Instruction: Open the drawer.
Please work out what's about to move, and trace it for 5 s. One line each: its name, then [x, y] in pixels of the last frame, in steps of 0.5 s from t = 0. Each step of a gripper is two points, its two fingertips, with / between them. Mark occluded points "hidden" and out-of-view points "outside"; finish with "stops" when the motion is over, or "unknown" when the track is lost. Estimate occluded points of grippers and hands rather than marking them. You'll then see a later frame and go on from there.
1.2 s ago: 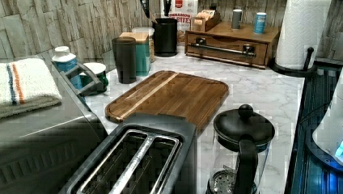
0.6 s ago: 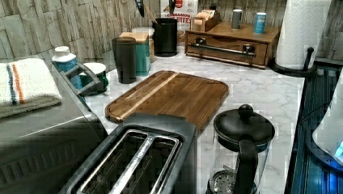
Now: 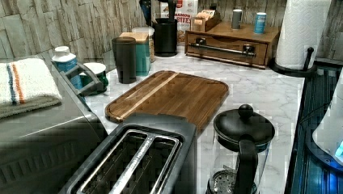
black robot gripper: [149, 25]/[171, 23] [166, 25]/[184, 24] [180, 27]/[196, 23] [195, 28]/[209, 23] [201, 31]/[213, 25] [205, 35]/[216, 28] [207, 38]/[218, 30] [206, 45]/[218, 36] [208, 50]/[220, 41] [210, 57]/[221, 47] [212, 64]/[222, 53]

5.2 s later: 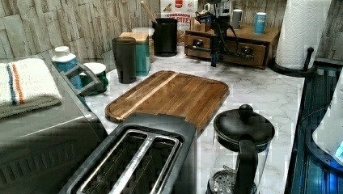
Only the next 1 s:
wooden drawer with metal handle: [225, 49] [221, 52] [214, 57]
black robot gripper: [213, 66]/[222, 56] [203, 70]/[214, 60] [191, 80]/[203, 69]

